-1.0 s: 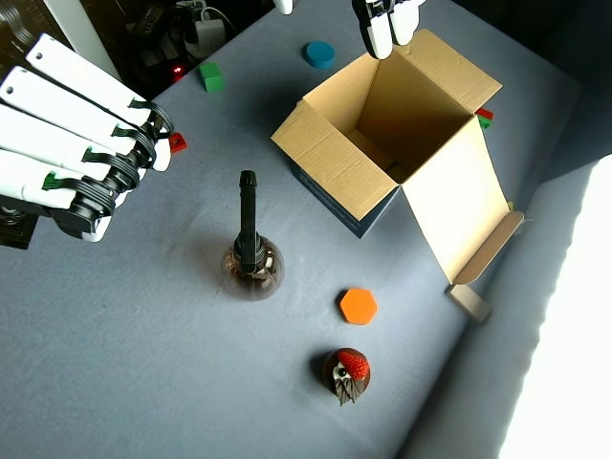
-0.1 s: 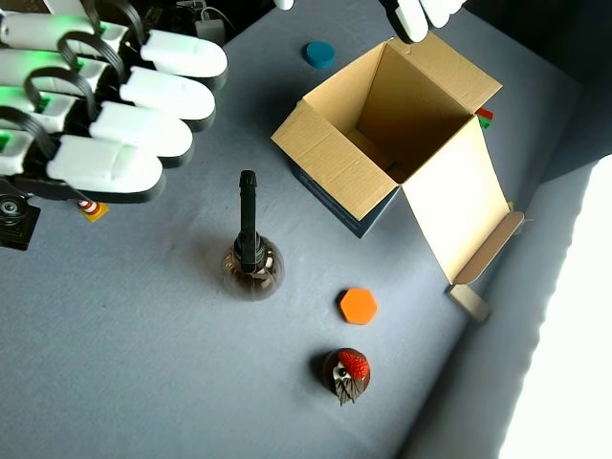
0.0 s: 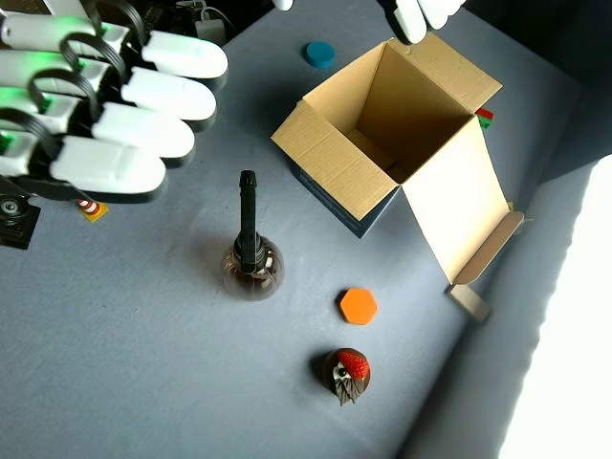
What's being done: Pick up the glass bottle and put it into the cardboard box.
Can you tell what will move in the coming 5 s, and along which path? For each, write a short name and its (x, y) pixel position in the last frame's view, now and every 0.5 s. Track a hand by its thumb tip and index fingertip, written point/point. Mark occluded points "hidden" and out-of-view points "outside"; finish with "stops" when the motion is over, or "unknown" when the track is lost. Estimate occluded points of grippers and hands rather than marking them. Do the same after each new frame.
glass spray bottle with black nozzle: (251, 251) (251, 251) (251, 251) (251, 251) (251, 251) (251, 249) (251, 250) (243, 250) (227, 260) (216, 248) (228, 182)
left robot hand: (81, 120)/(226, 62) (100, 134)/(234, 78) (153, 229)/(289, 201) (184, 247)/(305, 223) (208, 261)/(318, 241) (218, 268)/(327, 254) (221, 268)/(331, 252) (215, 266)/(278, 255) (194, 278)/(260, 266) (177, 283)/(252, 272) (228, 161)/(311, 141)
right robot hand: (282, 8)/(415, 41) (210, 0)/(308, 37) (164, 20)/(258, 56) (160, 70)/(247, 107) (177, 100)/(256, 136) (201, 109)/(275, 143) (212, 113)/(284, 141) stops

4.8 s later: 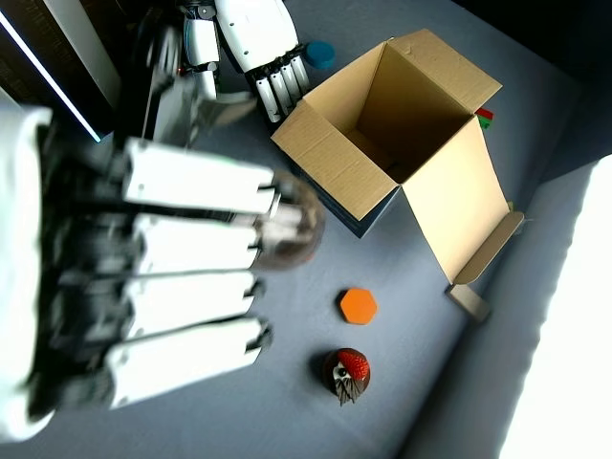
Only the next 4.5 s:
glass spray bottle with black nozzle: (228, 182) hidden (397, 62) (391, 89) (385, 117) (381, 118) (378, 116) stops
left robot hand: (191, 229)/(273, 212) (282, 57)/(368, 33) (368, 53)/(442, 38) (362, 83)/(430, 66) (356, 114)/(417, 93) (318, 109)/(409, 79) (272, 99)/(398, 56) (222, 94)/(358, 63) (182, 110)/(234, 143) (172, 129)/(177, 153)
right robot hand: (212, 113)/(284, 140) (212, 113)/(284, 140) (212, 113)/(284, 140) (212, 113)/(284, 140) (212, 113)/(284, 140) (208, 108)/(281, 138) (203, 102)/(278, 136) (194, 90)/(271, 128) (190, 56)/(255, 83) (212, 30)/(252, 34)

